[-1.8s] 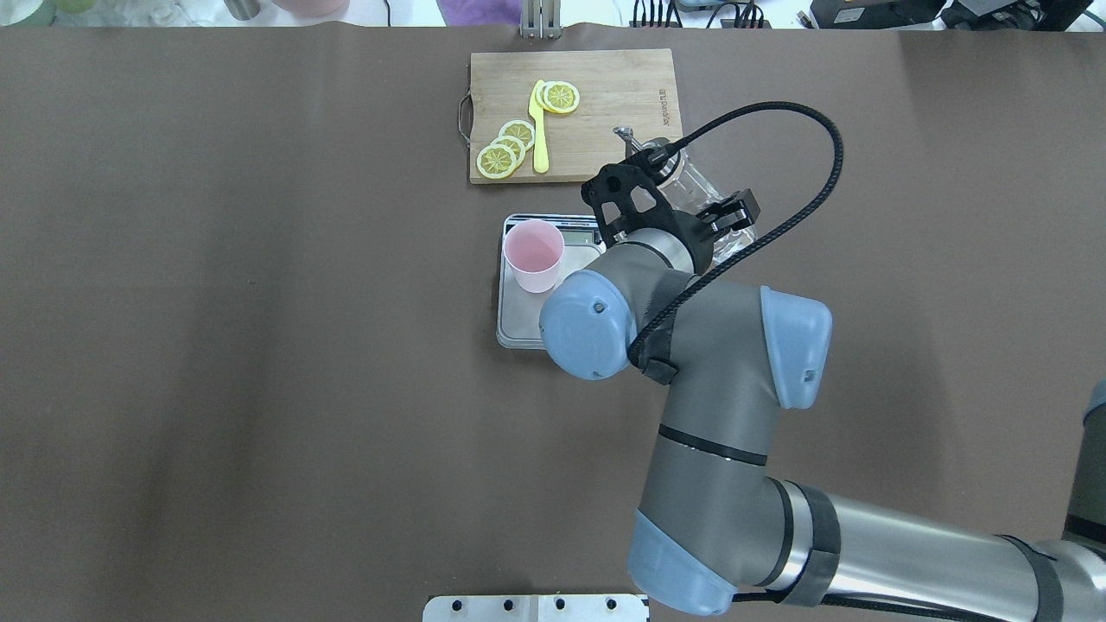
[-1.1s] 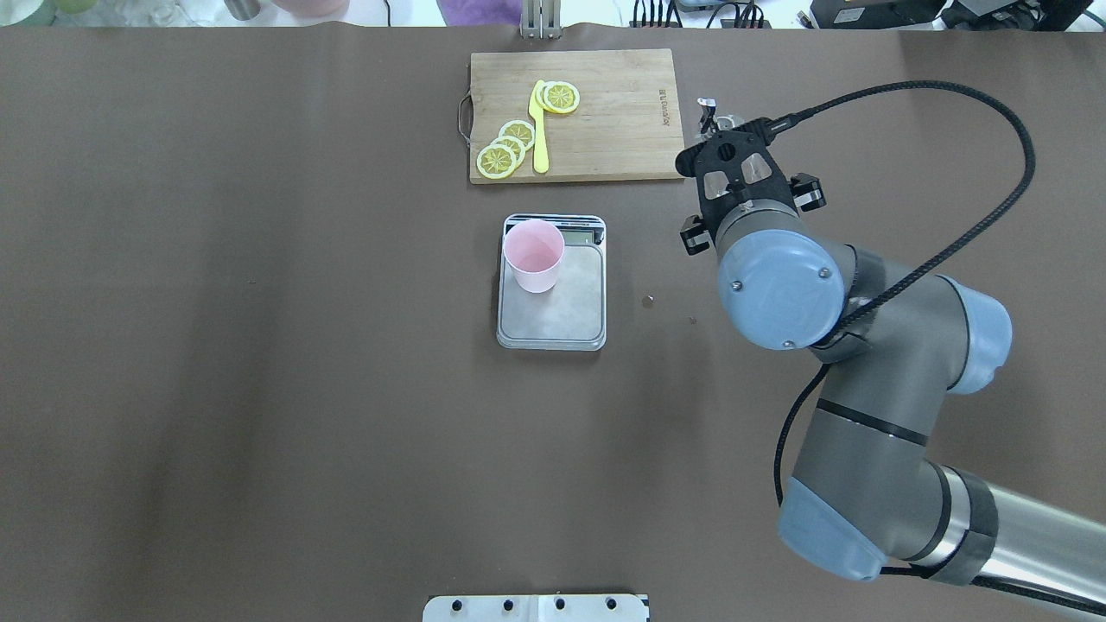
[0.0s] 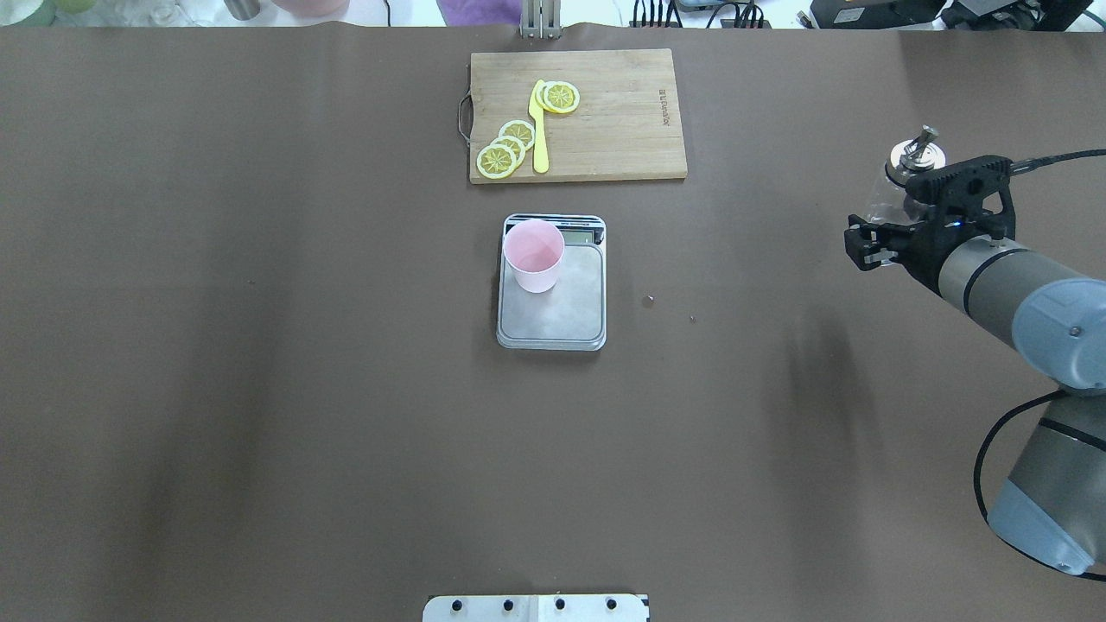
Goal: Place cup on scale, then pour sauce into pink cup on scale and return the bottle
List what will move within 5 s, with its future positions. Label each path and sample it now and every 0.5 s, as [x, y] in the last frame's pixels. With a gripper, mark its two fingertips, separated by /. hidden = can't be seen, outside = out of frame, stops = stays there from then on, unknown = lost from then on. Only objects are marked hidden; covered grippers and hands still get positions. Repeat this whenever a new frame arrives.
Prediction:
clear glass sauce bottle: [900, 197] [975, 203] [1047, 210] [1068, 221] [1076, 226] [1066, 239] [1058, 251] [1055, 257] [1053, 261] stops
robot's right gripper: [865, 217]/[914, 205] [932, 206]/[975, 196] [990, 220]/[1034, 213] [1024, 225]/[1069, 223] [1034, 231]/[1079, 229] [1021, 244]/[1065, 242] [1014, 257]/[1057, 254] [1010, 264]/[1053, 260] [1009, 268]/[1053, 264] [1007, 268]/[1050, 264] [1002, 272]/[1066, 266]

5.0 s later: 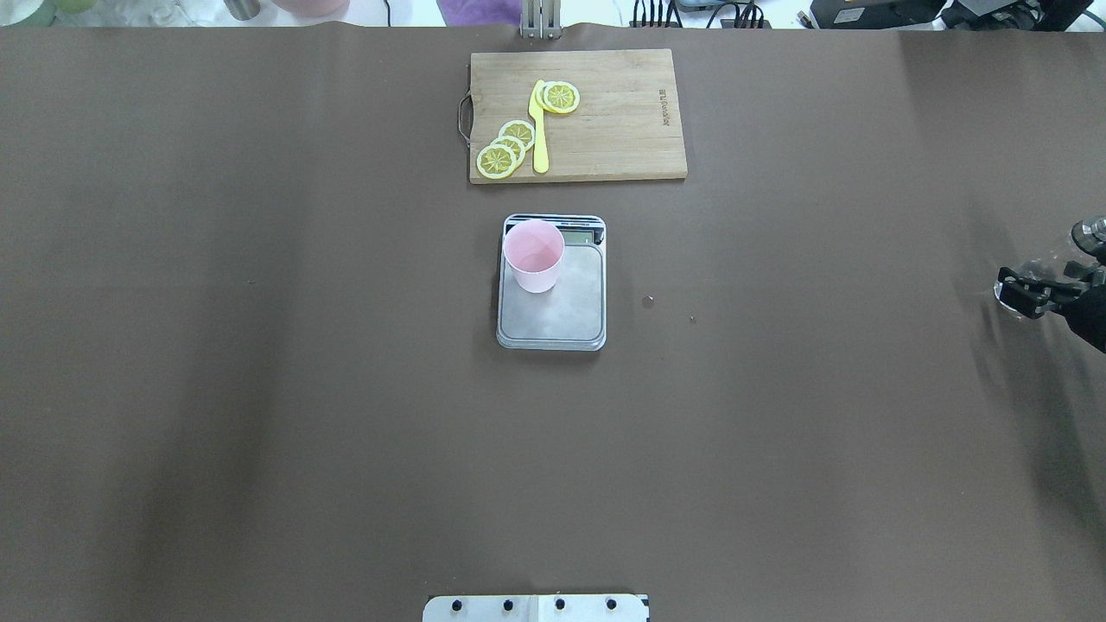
robot's right gripper: [1002, 272]/[1066, 266] [1002, 273]/[1066, 267] [1008, 278]/[1071, 271] [1017, 290]/[1077, 283] [1045, 315]/[1102, 306] [1098, 346]/outside outside outside outside outside outside

